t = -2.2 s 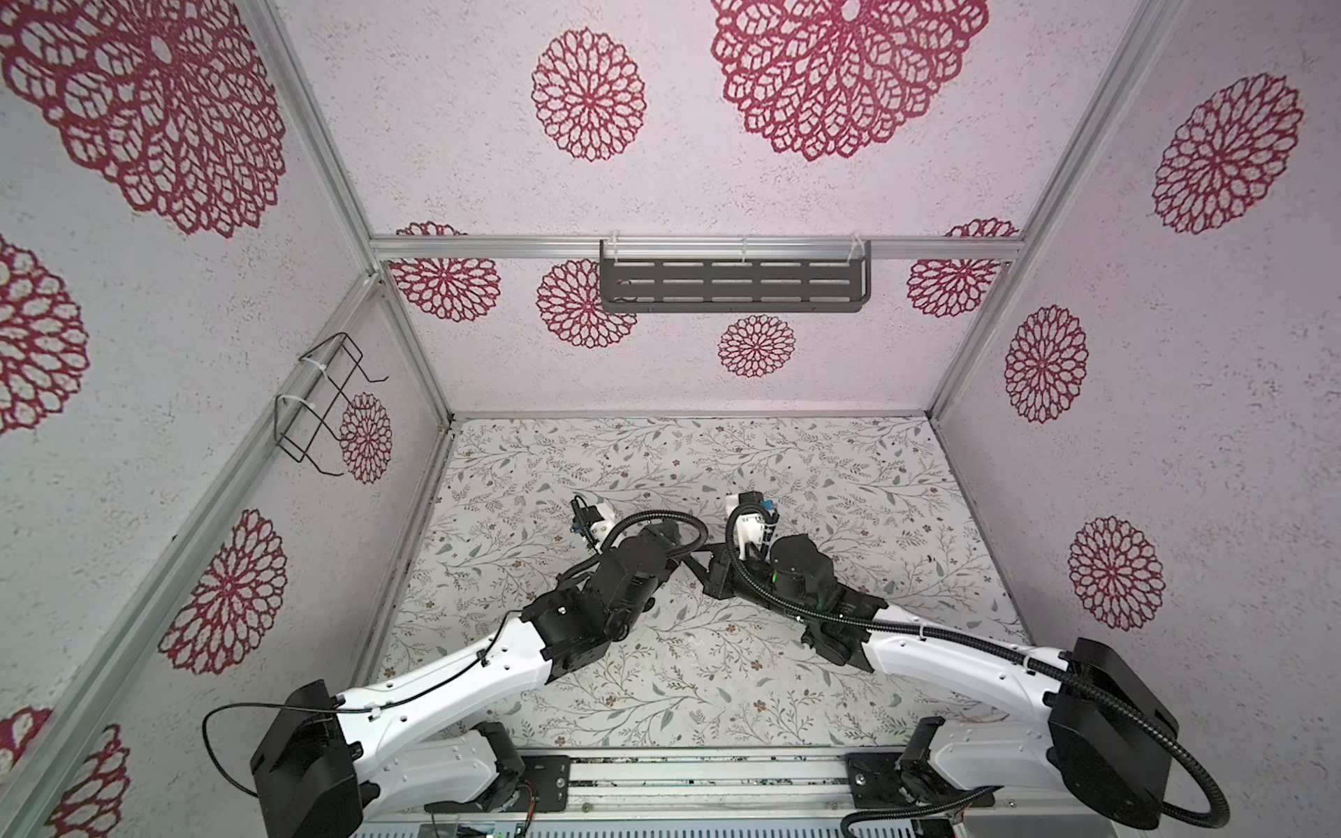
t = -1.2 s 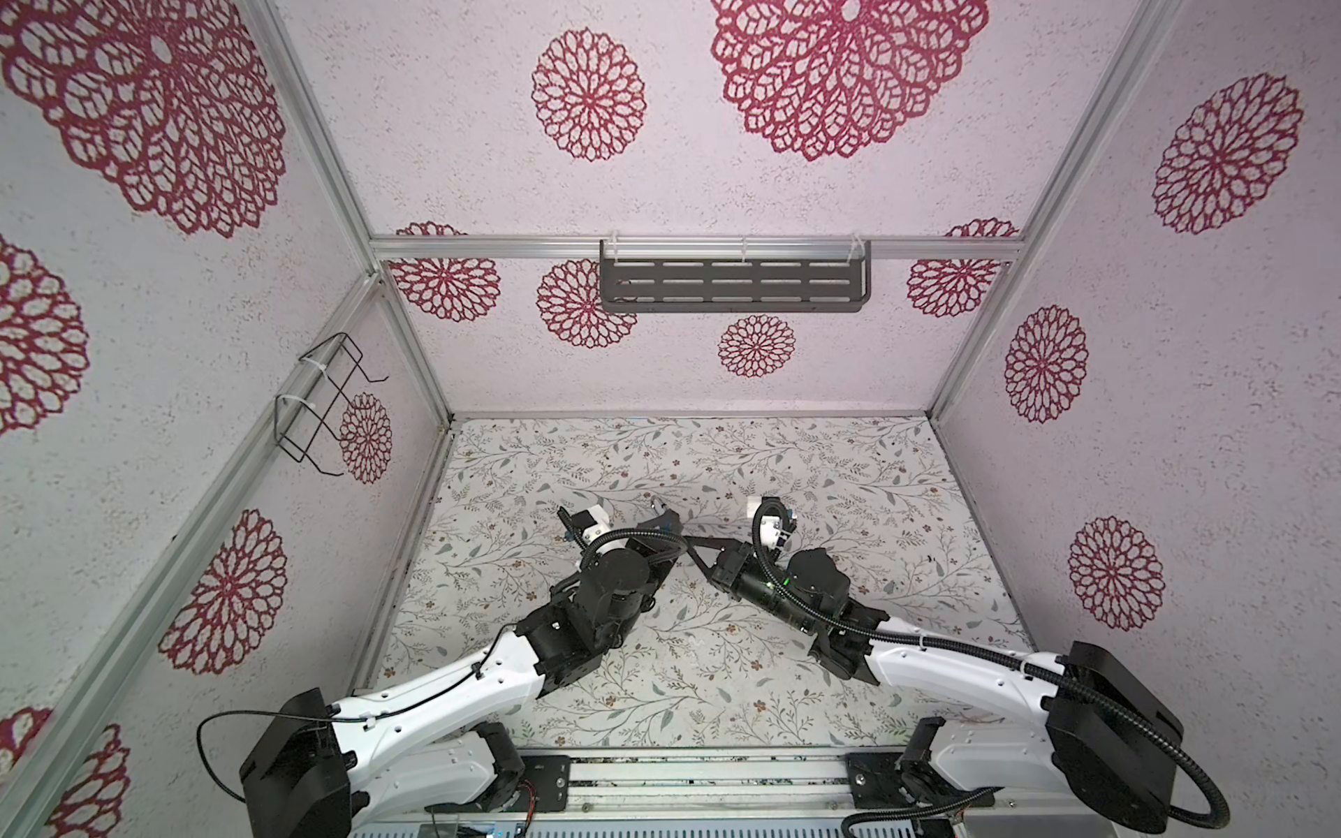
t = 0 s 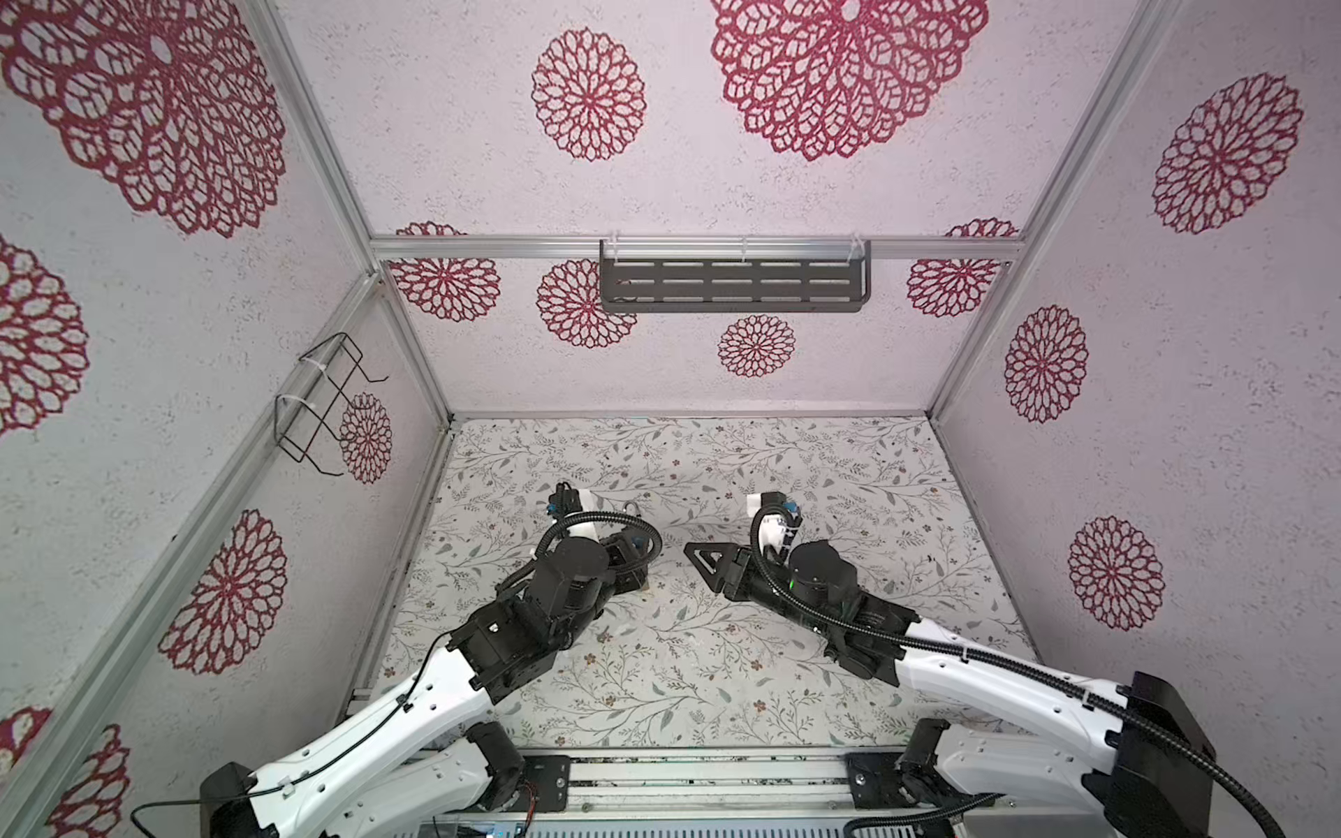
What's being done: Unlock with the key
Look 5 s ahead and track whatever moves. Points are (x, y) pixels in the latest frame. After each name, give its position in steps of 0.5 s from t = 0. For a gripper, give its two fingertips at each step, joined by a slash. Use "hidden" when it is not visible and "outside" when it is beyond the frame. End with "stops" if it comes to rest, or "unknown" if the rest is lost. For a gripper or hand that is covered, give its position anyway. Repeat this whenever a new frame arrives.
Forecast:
robot's left gripper: (625, 538)/(646, 532) (621, 562)/(644, 571) (626, 568)/(647, 584) (626, 566)/(646, 583) (627, 566)/(647, 584) (626, 568)/(646, 586) (627, 563)/(648, 579) (640, 548)/(662, 555) (663, 556)/(685, 553) (684, 548)/(705, 545) (677, 548)/(697, 547)
robot's right gripper: (686, 547)/(701, 550) (690, 561)/(717, 553) (669, 539)/(704, 524) (648, 544)/(685, 527) (651, 541)/(689, 519) (657, 549)/(694, 526) (683, 548)/(718, 529) (739, 550)/(777, 543) (758, 591)/(794, 588) (762, 609)/(797, 604) (767, 602)/(802, 597)

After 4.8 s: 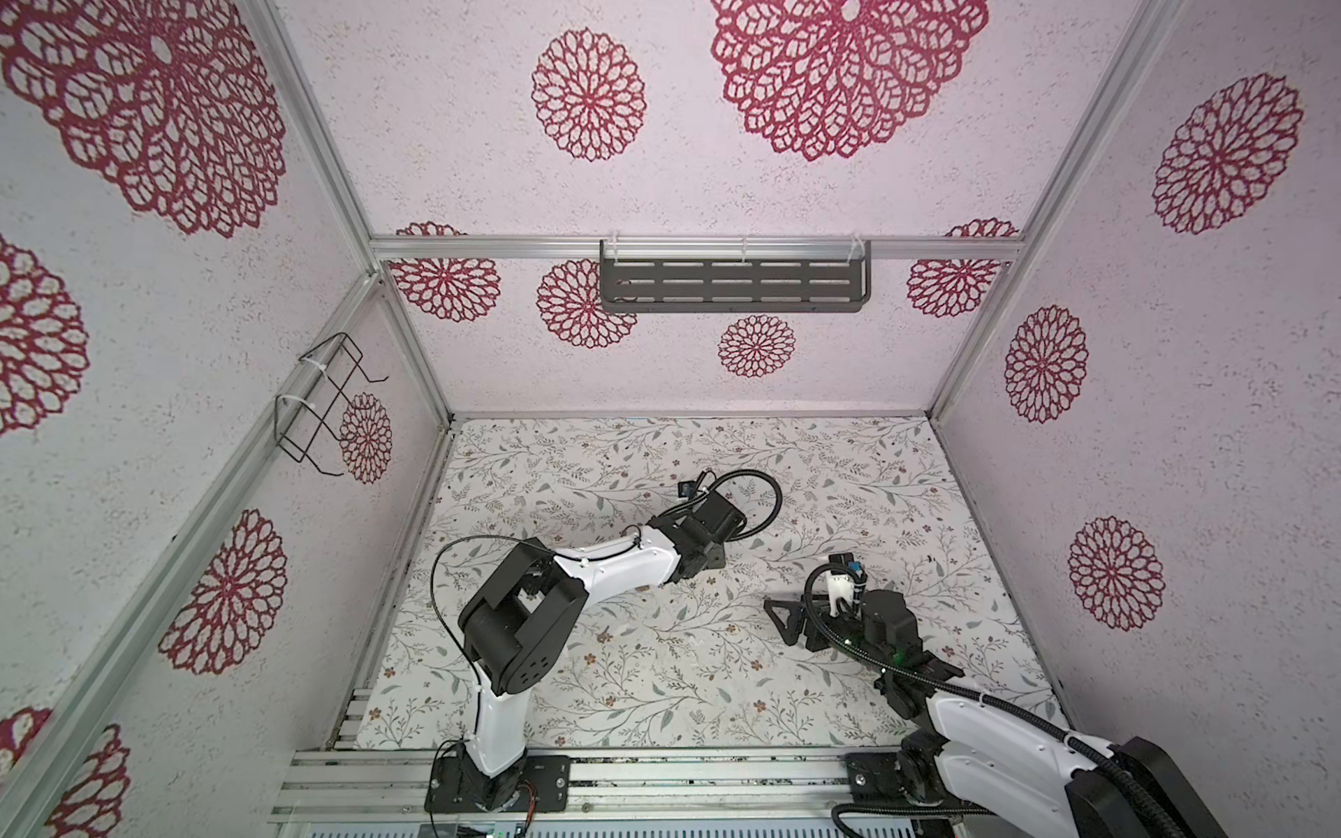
robot's left gripper: (685, 547)/(706, 545) (673, 549)/(693, 548) (676, 547)/(696, 546) (671, 546)/(699, 545) (643, 534)/(696, 525) (598, 552)/(651, 537) (567, 586)/(618, 570) (541, 618)/(588, 597) (519, 638)/(566, 612) (507, 645)/(554, 616) (503, 647)/(549, 616)
robot's right gripper: (766, 605)/(801, 599) (768, 601)/(803, 596) (767, 598)/(802, 593) (767, 595)/(803, 590) (772, 587)/(808, 579) (750, 585)/(786, 578) (680, 606)/(722, 592) (638, 628)/(678, 608) (614, 637)/(639, 620) (596, 645)/(615, 629) (595, 642)/(608, 631)

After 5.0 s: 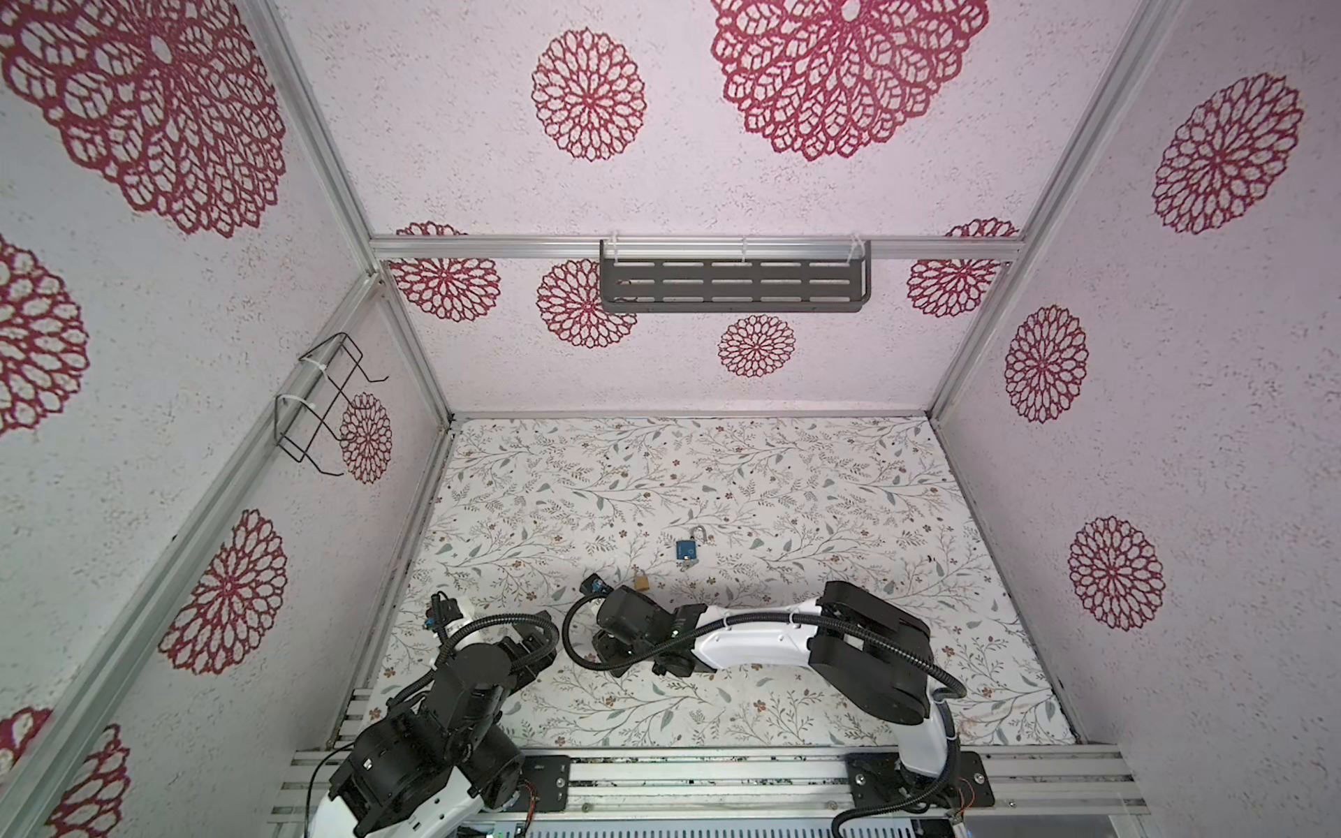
small silver key: hidden hidden hidden hidden hidden (675, 564) (681, 561) (681, 559) (685, 558) (694, 561) (701, 568)
robot's left gripper: (503, 647)/(549, 616) (502, 647)/(548, 616) (504, 643)/(550, 613) (508, 614)/(559, 591) (558, 576)/(608, 574) (633, 564)/(667, 587) (667, 559)/(690, 585) (683, 560)/(696, 575) (690, 566)/(692, 568) (689, 569)/(691, 572) (703, 569)/(705, 572)
robot's right gripper: (595, 642)/(608, 631) (599, 641)/(605, 635) (605, 638)/(606, 636) (611, 600)/(612, 600) (649, 582)/(650, 581) (691, 561)/(692, 561) (686, 557)/(687, 556) (684, 558)/(685, 558) (684, 552)/(685, 552) (685, 550)/(698, 545) (687, 573)/(699, 558)

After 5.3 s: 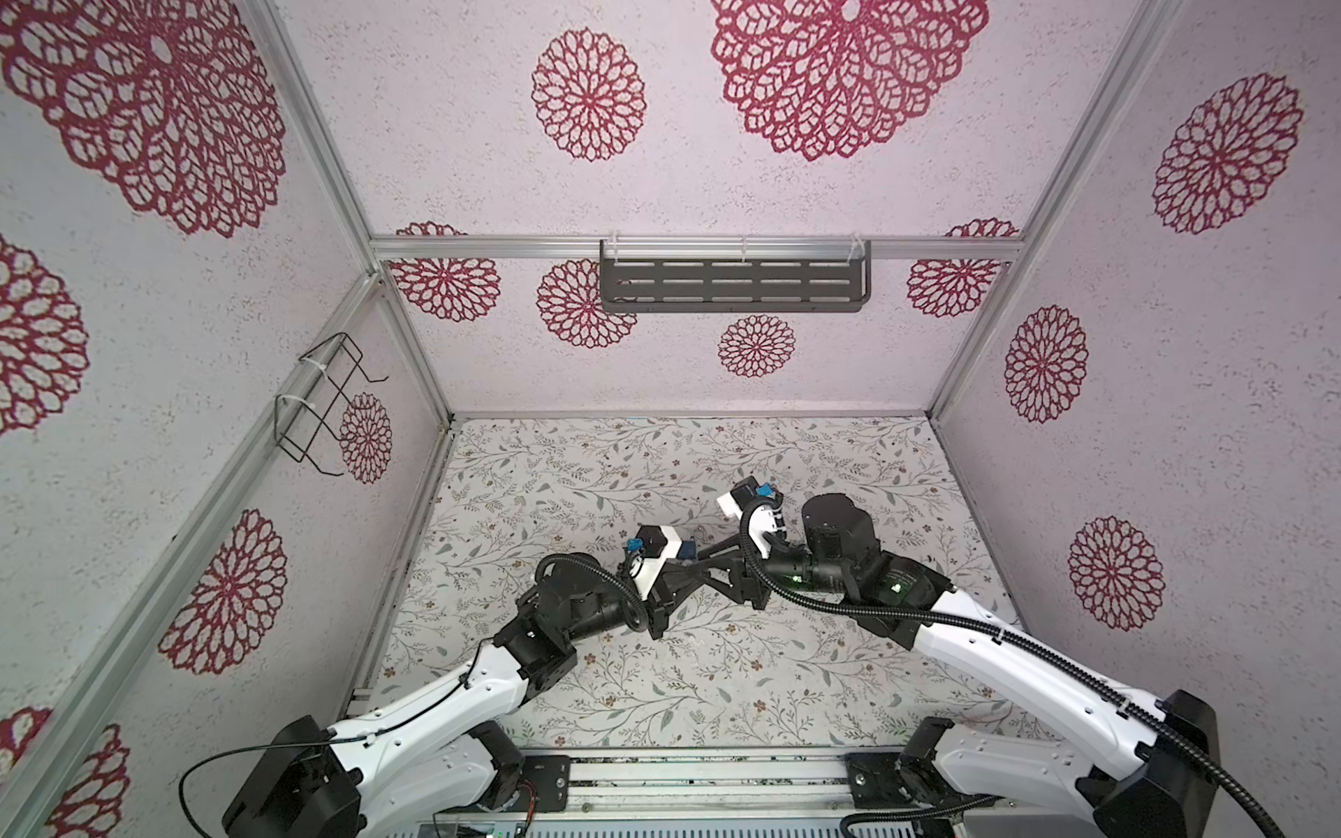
small silver key: (706, 572) (706, 570) (702, 564) (697, 549) (698, 534) (693, 528) (688, 522) (685, 519) (684, 519) (676, 528) (681, 548)
robot's left gripper: (706, 573)/(708, 576) (708, 572)/(709, 574) (710, 573)/(712, 575) (694, 557)/(711, 581) (664, 544)/(680, 552) (672, 532)/(680, 526) (676, 529)/(680, 524) (682, 526)/(684, 523) (681, 523)/(682, 522) (654, 527)/(656, 527) (674, 555)/(676, 556)
robot's right gripper: (690, 570)/(699, 558) (695, 566)/(699, 560) (698, 563)/(700, 560) (702, 553)/(702, 552) (707, 528)/(708, 527) (688, 522)/(689, 522) (690, 522)/(690, 522) (689, 519)/(690, 519) (690, 518)/(691, 518) (701, 527)/(714, 524) (700, 559)/(709, 549)

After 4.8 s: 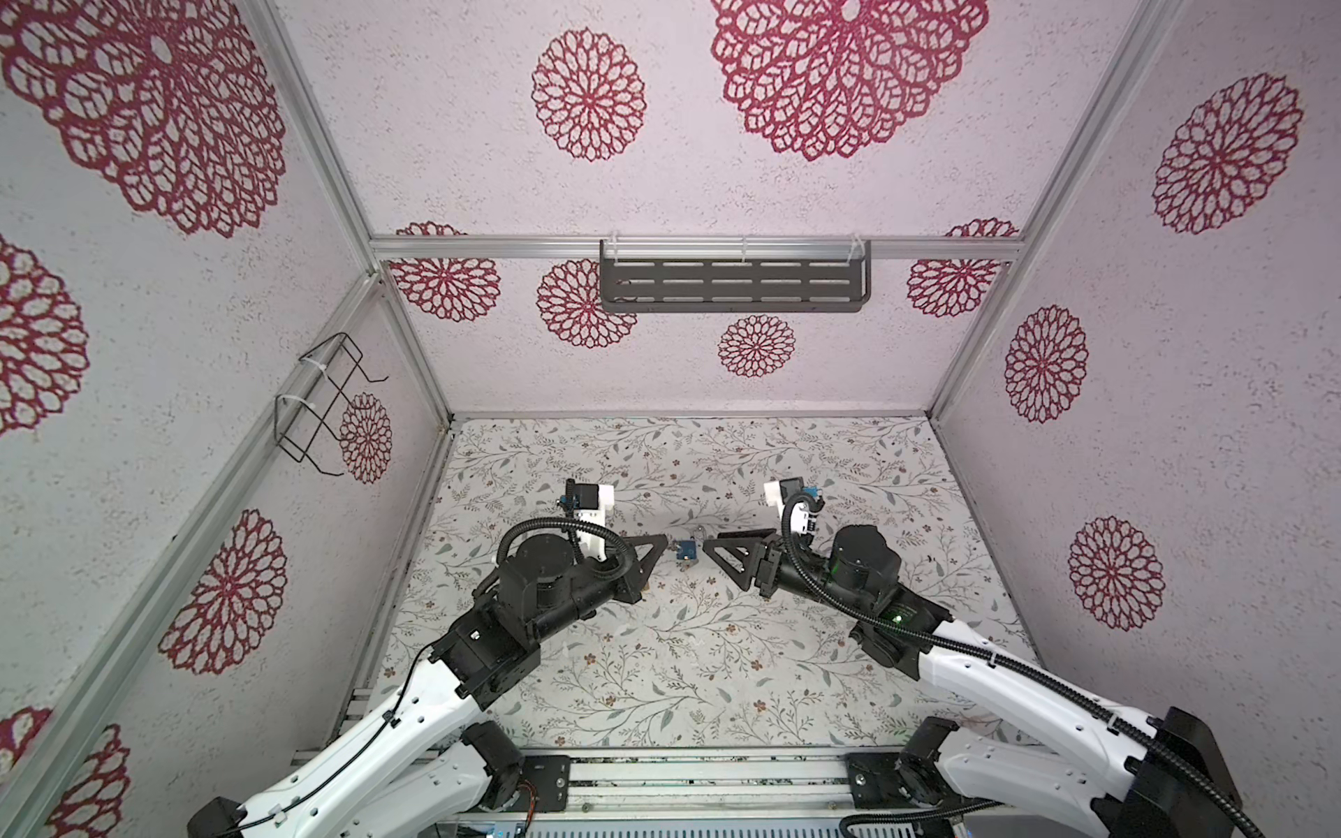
small silver key: (673, 538) (694, 561) (695, 561) (696, 561) (694, 561) (704, 558) (719, 566) (720, 583) (721, 589) stops
robot's left gripper: (663, 539)/(664, 539) (685, 558)/(687, 559) (687, 557)/(689, 557) (690, 553)/(691, 554) (689, 551)/(691, 552) (679, 532)/(704, 544) (630, 546)/(670, 538) (617, 587)/(654, 572) (623, 587)/(654, 576) stops
robot's right gripper: (704, 546)/(717, 539) (691, 570)/(696, 562) (694, 572)/(695, 565) (697, 567)/(697, 563) (698, 565)/(699, 564) (710, 561)/(710, 561) (726, 573)/(726, 573) (729, 592)/(730, 592) stops

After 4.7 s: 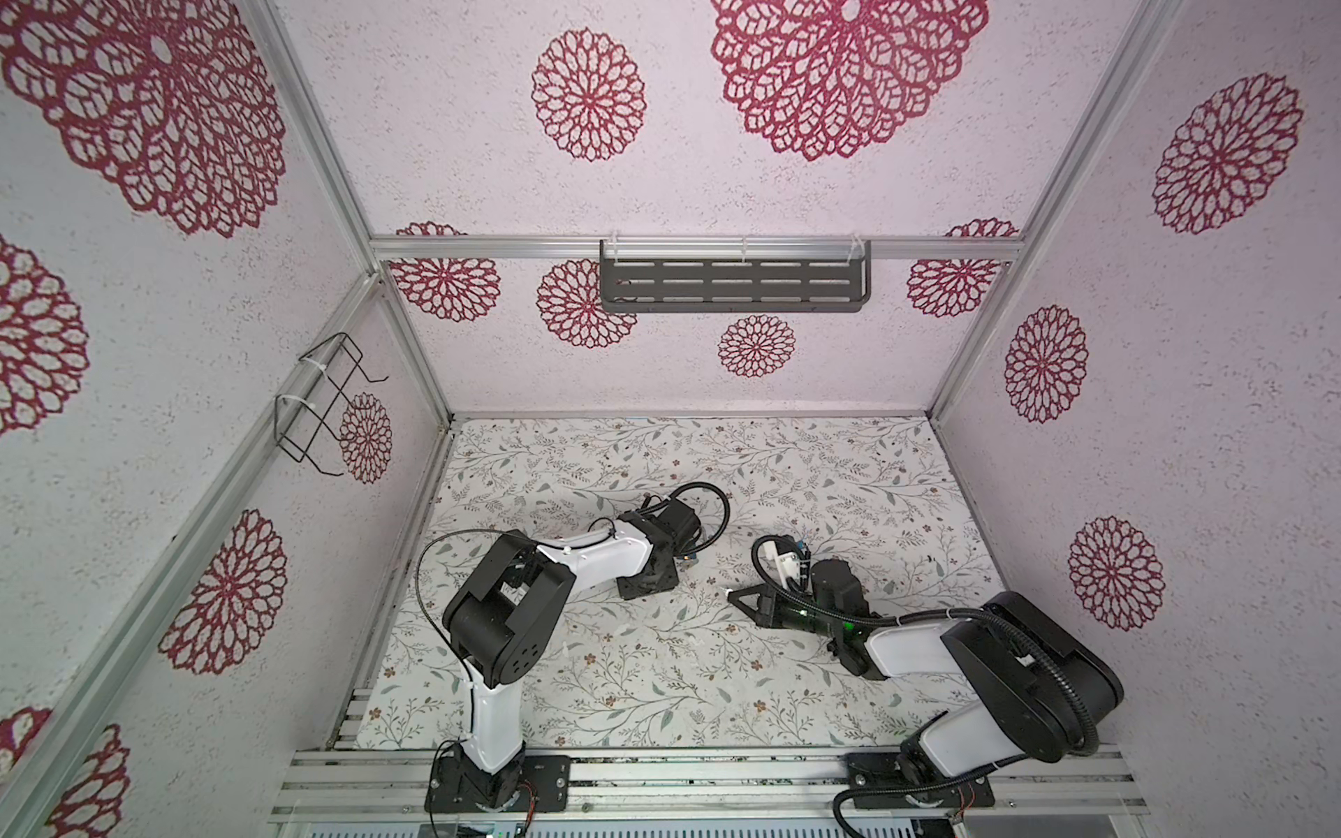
small silver key: (723, 595) (725, 595) (726, 592) (727, 585) (718, 582) (692, 582) (673, 575) stops
robot's left gripper: (630, 587)/(654, 582) (635, 587)/(653, 582) (638, 587)/(652, 583) (636, 582)/(650, 575) (640, 572)/(651, 562) (650, 566)/(658, 554) stops
robot's right gripper: (730, 597)/(731, 597) (732, 595)/(732, 595) (732, 595)/(732, 595) (739, 585)/(740, 585) (726, 591)/(727, 591) (692, 595)/(693, 595) (675, 582)/(677, 582) stops

